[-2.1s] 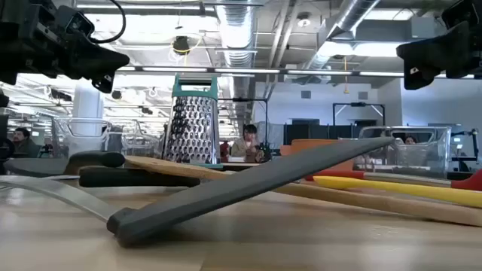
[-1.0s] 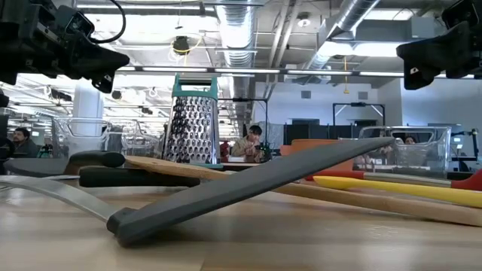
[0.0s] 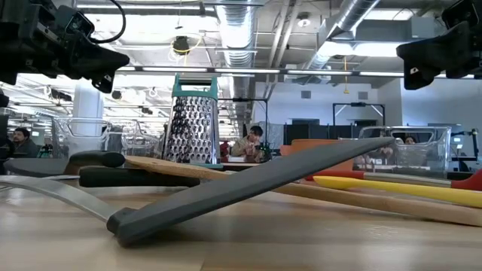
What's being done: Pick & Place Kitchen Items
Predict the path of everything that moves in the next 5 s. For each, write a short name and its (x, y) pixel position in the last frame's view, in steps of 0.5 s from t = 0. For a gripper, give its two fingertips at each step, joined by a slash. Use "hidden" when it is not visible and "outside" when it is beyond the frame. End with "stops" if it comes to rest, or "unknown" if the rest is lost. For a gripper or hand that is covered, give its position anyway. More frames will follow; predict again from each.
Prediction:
robot's left gripper: (128, 61)/(128, 61) (128, 61)/(128, 61) (128, 61)/(128, 61) (128, 61)/(128, 61) (128, 61)/(128, 61) (128, 61)/(128, 61) (128, 61)/(128, 61) (128, 59)/(128, 59) (128, 58)/(128, 57) (129, 48)/(129, 48) (129, 49)/(129, 48)

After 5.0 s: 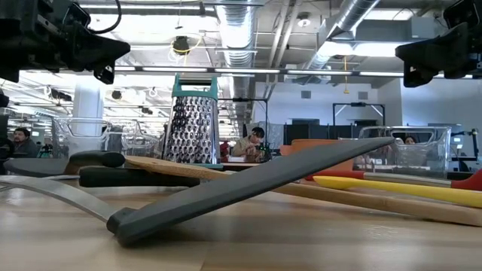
robot's right gripper: (397, 54)/(397, 54) (397, 54)/(397, 54) (397, 54)/(397, 54) (397, 54)/(397, 54) (397, 54)/(397, 54) (393, 37)/(393, 37) (383, 34)/(383, 34) (369, 44)/(369, 44) (362, 40)/(362, 40) (353, 47)/(353, 47) (358, 88)/(364, 92)

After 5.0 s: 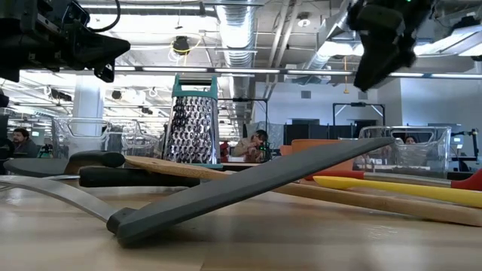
red spoon with metal shaft: (404, 179) (404, 179) (404, 179) (404, 179) (404, 179) (400, 175) (394, 168) (389, 161) (374, 118) (359, 72) (364, 77)
robot's left gripper: (129, 47)/(129, 46) (129, 47)/(129, 46) (129, 47)/(129, 46) (133, 58)/(132, 58) (134, 59)/(134, 59) (134, 58)/(134, 58) (135, 57)/(135, 57) stops
robot's right gripper: (358, 88)/(364, 92) (369, 122)/(378, 124) (378, 158)/(384, 156) (369, 169)/(376, 167) (378, 185)/(385, 183) (380, 186)/(382, 185) (380, 186)/(383, 185) (368, 176)/(370, 176) (329, 108)/(331, 110) (332, 52)/(336, 52) (345, 65)/(349, 64)

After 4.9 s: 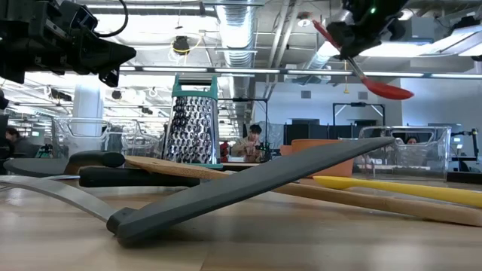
red spoon with metal shaft: (363, 72) (369, 99) (373, 123) (377, 133) (381, 141) (391, 148) (392, 153) (392, 156) stops
robot's right gripper: (343, 59)/(347, 59) (351, 92)/(355, 90) (355, 122)/(358, 120) (354, 128)/(357, 126) (359, 136)/(363, 134) (367, 143)/(371, 142) (364, 144)/(377, 139) (341, 109)/(351, 107) (344, 85)/(345, 86) (329, 49)/(329, 50) (337, 55)/(337, 55)

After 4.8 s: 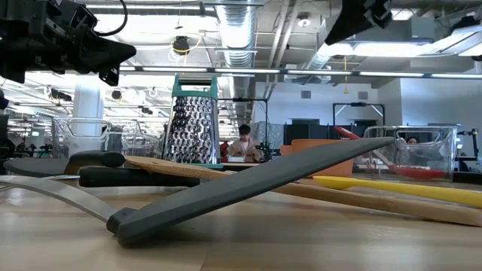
robot's right gripper: (328, 44)/(328, 44) (354, 74)/(354, 74) (361, 84)/(361, 84) (356, 89)/(356, 89) (330, 63)/(330, 63) (325, 66)/(325, 66) (336, 97)/(336, 97) (360, 127)/(361, 128) (370, 166)/(378, 168) (371, 167)/(379, 168) (370, 173)/(377, 173)

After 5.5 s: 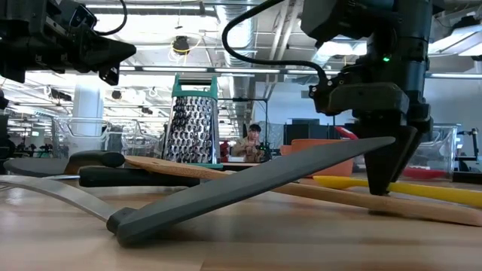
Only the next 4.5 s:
yellow silicone spatula: (402, 189) (399, 188) (399, 188) (373, 147) (339, 92) (350, 88) (360, 84) (379, 117) (390, 134) (395, 151)
robot's right gripper: (378, 193)/(383, 192) (380, 193)/(381, 193) (380, 194)/(381, 193) (355, 172)/(356, 172) (315, 75)/(316, 76) (339, 56)/(340, 56) (352, 70)/(353, 70) (371, 114)/(372, 114) (384, 129)/(385, 129) (383, 136)/(389, 135)

